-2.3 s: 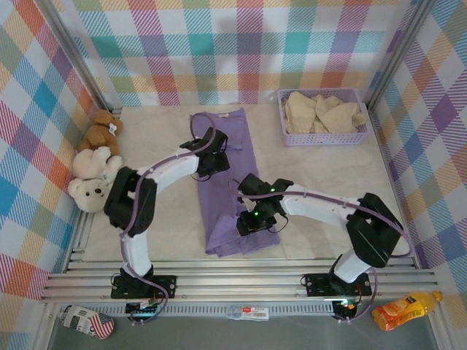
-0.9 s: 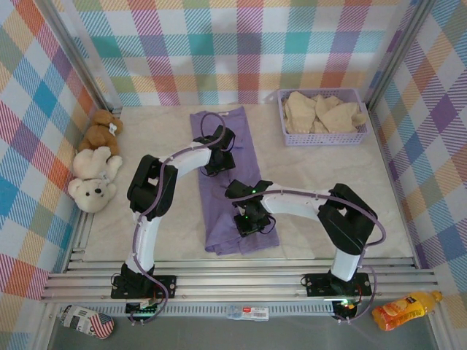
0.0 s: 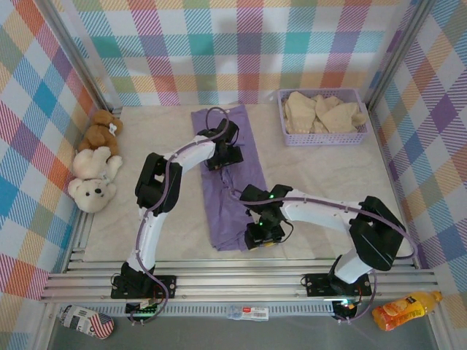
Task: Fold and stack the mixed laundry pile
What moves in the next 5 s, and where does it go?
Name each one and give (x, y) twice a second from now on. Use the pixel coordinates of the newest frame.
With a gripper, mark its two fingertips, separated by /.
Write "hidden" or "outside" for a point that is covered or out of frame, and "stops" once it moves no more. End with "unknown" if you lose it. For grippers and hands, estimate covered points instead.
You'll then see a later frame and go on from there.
purple shirt: (233, 181) (233, 181) (233, 181) (233, 181) (232, 181) (232, 181) (231, 183) (229, 185) (228, 188) stops
robot's left gripper: (217, 165)/(236, 160) (210, 158)/(232, 152) (194, 231)/(210, 225) (213, 245)/(226, 240) (215, 251)/(217, 251) (213, 240)/(224, 240) (215, 239)/(225, 243) (213, 245)/(213, 246) (203, 255)/(203, 255) (202, 247)/(212, 250) (203, 251)/(204, 251)
robot's right gripper: (252, 247)/(265, 244) (253, 224)/(267, 221) (265, 221)/(282, 222) (265, 235)/(279, 237) (270, 239)/(274, 239) (269, 237)/(275, 237) (269, 237)/(274, 238) (269, 237)/(275, 238) (271, 238)/(276, 238) (266, 232)/(273, 233) (257, 217)/(262, 218)

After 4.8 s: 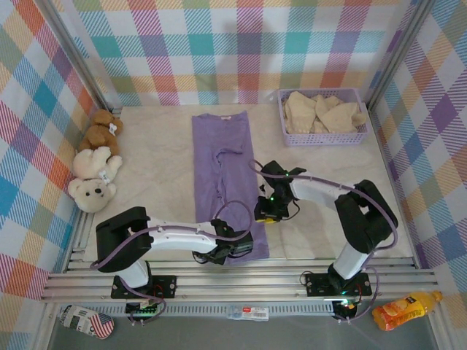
purple shirt: (227, 190) (227, 190) (224, 191) (225, 192) (224, 192) (224, 190) (223, 180) (222, 166) stops
robot's left gripper: (202, 249)/(210, 252) (203, 248)/(203, 248) (189, 255)/(190, 255) (182, 251)/(200, 252) (192, 257)/(205, 252) (204, 257)/(208, 255) (206, 226)/(206, 226) (200, 179)/(200, 179) (195, 161)/(215, 150) (182, 176)/(203, 164) (196, 170)/(203, 167)
robot's right gripper: (258, 220)/(264, 221) (259, 216)/(261, 216) (259, 215)/(261, 216) (254, 213)/(267, 215) (264, 250)/(277, 250) (257, 248)/(264, 248) (251, 219)/(252, 219) (249, 162)/(250, 162) (248, 154)/(257, 160) (241, 164)/(252, 166) (242, 164)/(247, 165)

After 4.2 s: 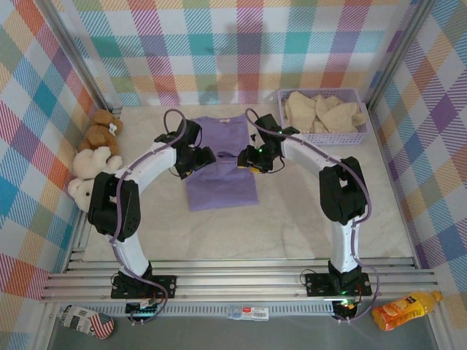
purple shirt: (221, 164) (221, 164) (221, 164) (221, 164) (221, 164) (221, 164) (221, 164) (221, 164) (221, 164) (220, 164) (234, 181)
robot's left gripper: (191, 172)/(209, 162) (188, 171)/(204, 162) (199, 169)/(200, 169) (194, 162)/(202, 157) (189, 174)/(202, 167) (190, 181)/(197, 177) (184, 176)/(200, 170) (186, 207)/(198, 199) (191, 206)/(199, 194) (193, 212)/(195, 209) (198, 223)/(198, 223)
robot's right gripper: (241, 166)/(251, 169) (241, 163)/(251, 165) (245, 165)/(245, 165) (247, 161)/(251, 162) (242, 167)/(248, 168) (249, 165)/(250, 165) (249, 165)/(258, 166) (251, 196)/(266, 199) (247, 196)/(257, 203) (249, 196)/(251, 197) (261, 218)/(261, 218)

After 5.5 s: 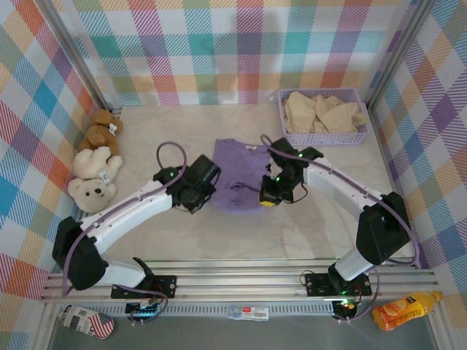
purple shirt: (240, 176) (242, 162) (243, 159) (243, 160) (241, 164) (238, 169) (236, 173) (238, 172) (241, 171) (243, 171) (232, 171)
robot's left gripper: (203, 196)/(203, 196) (215, 138)/(215, 138) (210, 142)/(229, 126) (197, 178)/(218, 164) (183, 189)/(203, 173) (201, 174)/(210, 168) (213, 158)/(223, 150) (218, 138)/(218, 138) (216, 144)/(224, 140) (223, 157)/(243, 153) (223, 172)/(245, 172)
robot's right gripper: (262, 203)/(263, 203) (267, 147)/(268, 149) (269, 126)/(283, 137) (250, 161)/(262, 163) (222, 188)/(234, 191) (255, 157)/(269, 159) (240, 195)/(254, 196) (239, 150)/(244, 151) (245, 160)/(253, 165) (258, 156)/(281, 164) (296, 143)/(319, 155)

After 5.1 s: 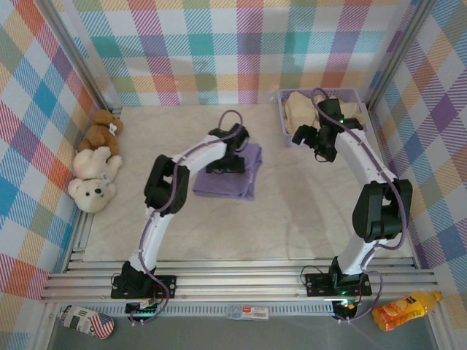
purple shirt: (229, 171) (179, 159) (159, 155) stops
beige drawstring shorts: (322, 114) (322, 114) (320, 115) (318, 105) (314, 89) (266, 195) (260, 209) (259, 209) (250, 201) (240, 194) (238, 191)
robot's left gripper: (213, 171)/(235, 171) (148, 160)/(169, 155) (163, 146)/(184, 136) (171, 145)/(190, 131) (181, 146)/(198, 131) (191, 146)/(210, 133) (215, 205)/(240, 203) (225, 201)/(225, 201) (219, 101)/(219, 101) (222, 113)/(247, 108) (200, 196)/(223, 192)
robot's right gripper: (299, 141)/(322, 153) (314, 116)/(333, 131) (330, 111)/(341, 125) (329, 98)/(329, 98) (332, 25)/(332, 25) (302, 125)/(309, 132) (299, 188)/(319, 197) (300, 196)/(300, 196) (268, 171)/(268, 172) (253, 181)/(276, 185) (263, 200)/(287, 205)

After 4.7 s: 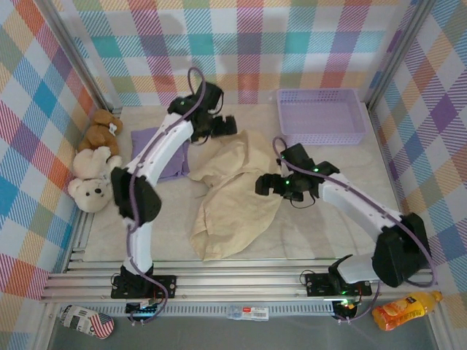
beige drawstring shorts: (236, 191) (239, 190) (239, 184) (226, 164) (216, 174) (221, 172) (239, 167) (239, 159) (256, 139) (282, 146) (282, 168)
robot's left gripper: (205, 136)/(231, 131) (205, 215)/(225, 210) (248, 174)/(248, 174) (158, 151)/(172, 143) (164, 211)/(185, 196) (176, 222)/(190, 211) (187, 219)/(206, 209) (207, 211)/(207, 211) (177, 94)/(182, 93) (165, 131)/(180, 127) (206, 175)/(223, 163)
robot's right gripper: (259, 190)/(282, 194) (268, 195)/(292, 202) (283, 189)/(305, 199) (283, 185)/(305, 196) (255, 187)/(270, 194) (262, 184)/(263, 184) (286, 188)/(287, 189) (284, 181)/(285, 181) (301, 78)/(301, 78) (303, 137)/(303, 137) (307, 197)/(308, 197)

